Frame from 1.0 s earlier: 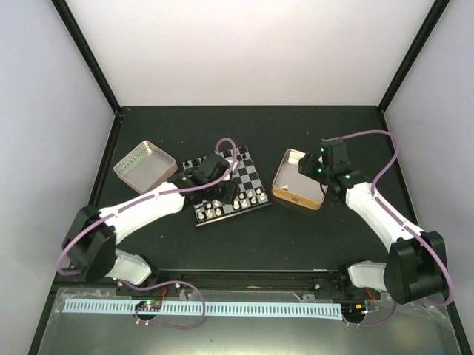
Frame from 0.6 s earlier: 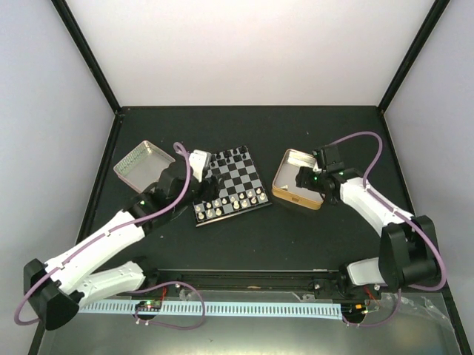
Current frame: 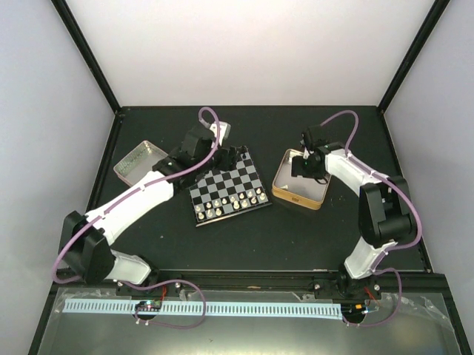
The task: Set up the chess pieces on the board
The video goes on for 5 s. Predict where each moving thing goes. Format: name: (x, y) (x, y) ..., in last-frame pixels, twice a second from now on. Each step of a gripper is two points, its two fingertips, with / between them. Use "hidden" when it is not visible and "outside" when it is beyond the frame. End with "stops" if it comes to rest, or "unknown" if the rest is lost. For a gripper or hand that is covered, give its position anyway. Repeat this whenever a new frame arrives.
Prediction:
white chess piece: (284, 187) (284, 187) (282, 186) (283, 177) (287, 166) (290, 162) (290, 165) hidden hidden hidden (257, 161)
left gripper: (244, 149)/(242, 157) (233, 124)/(230, 131) (235, 119)/(233, 126) (235, 119)/(234, 125) (236, 119)/(235, 125) (235, 119)/(233, 125) (232, 122)/(230, 129) (231, 124)/(229, 130) (231, 126)/(229, 132) (233, 129)/(230, 135) (236, 149)/(234, 154)
right gripper: (293, 166)/(293, 176) (293, 160)/(298, 164) (302, 158)/(308, 161) (311, 163)/(316, 167) (315, 162)/(320, 165) (304, 154)/(310, 156) (285, 160)/(291, 164) (281, 171)/(288, 174) (283, 177)/(290, 180) (279, 164)/(283, 168) (259, 160)/(259, 166)

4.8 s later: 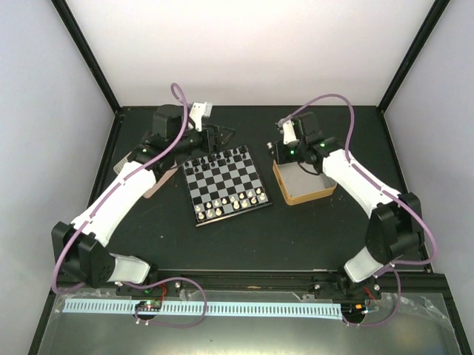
white chess piece: (270, 146) (239, 182) (236, 186) (232, 189) (228, 196) hidden hidden hidden hidden hidden (227, 208)
left gripper: (236, 130)/(233, 136) (238, 176)/(236, 180) (235, 180)/(232, 184) (232, 184)/(229, 188) (228, 193)/(225, 197) (228, 200)/(225, 204) (229, 205)/(224, 209) (230, 206)/(224, 210) (231, 206)/(225, 210) (229, 197)/(224, 205) (227, 184)/(223, 197)
right gripper: (271, 145)/(271, 151) (242, 183)/(242, 188) (245, 185)/(245, 191) (248, 187)/(249, 194) (263, 178)/(264, 188) (274, 177)/(275, 188) (279, 177)/(280, 189) (278, 177)/(279, 189) (278, 177)/(279, 189) (282, 177)/(283, 189) (289, 175)/(289, 189)

